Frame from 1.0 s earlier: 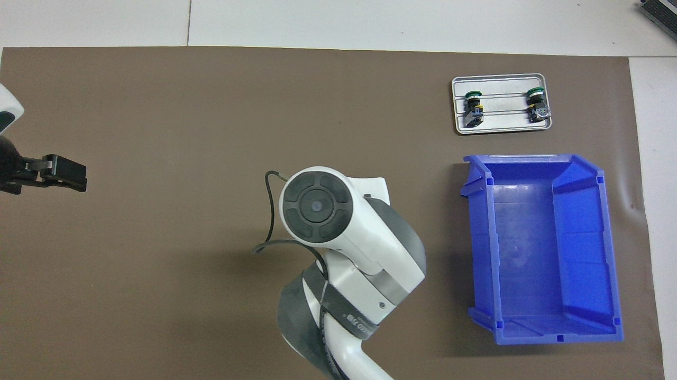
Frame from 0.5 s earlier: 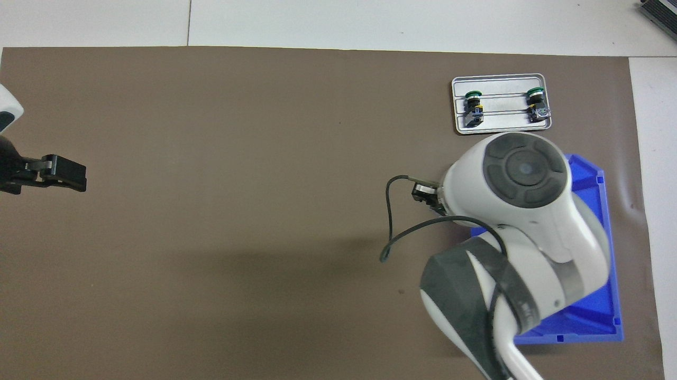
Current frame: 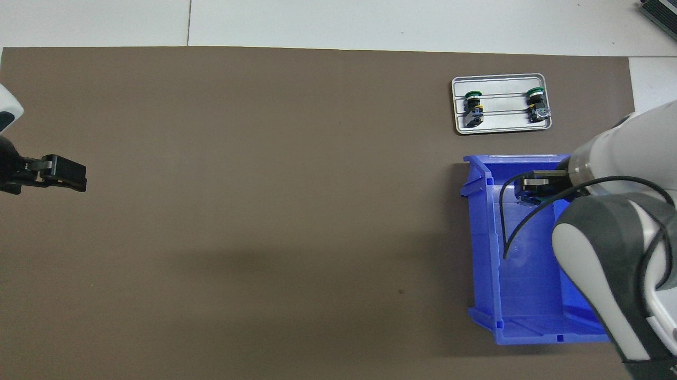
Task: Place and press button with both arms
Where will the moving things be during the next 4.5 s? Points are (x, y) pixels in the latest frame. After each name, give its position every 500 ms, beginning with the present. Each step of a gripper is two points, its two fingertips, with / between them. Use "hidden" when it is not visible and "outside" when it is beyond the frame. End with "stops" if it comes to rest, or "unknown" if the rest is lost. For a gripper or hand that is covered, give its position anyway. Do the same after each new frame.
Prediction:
robot's right gripper: (549, 195)/(529, 194) (551, 185)/(533, 186) (543, 183)/(526, 185) (530, 192)/(515, 194) (535, 190)/(507, 193) (560, 176)/(520, 175) (612, 162)/(562, 156) (649, 160)/(591, 153) (645, 168)/(588, 161) (645, 171)/(587, 164)

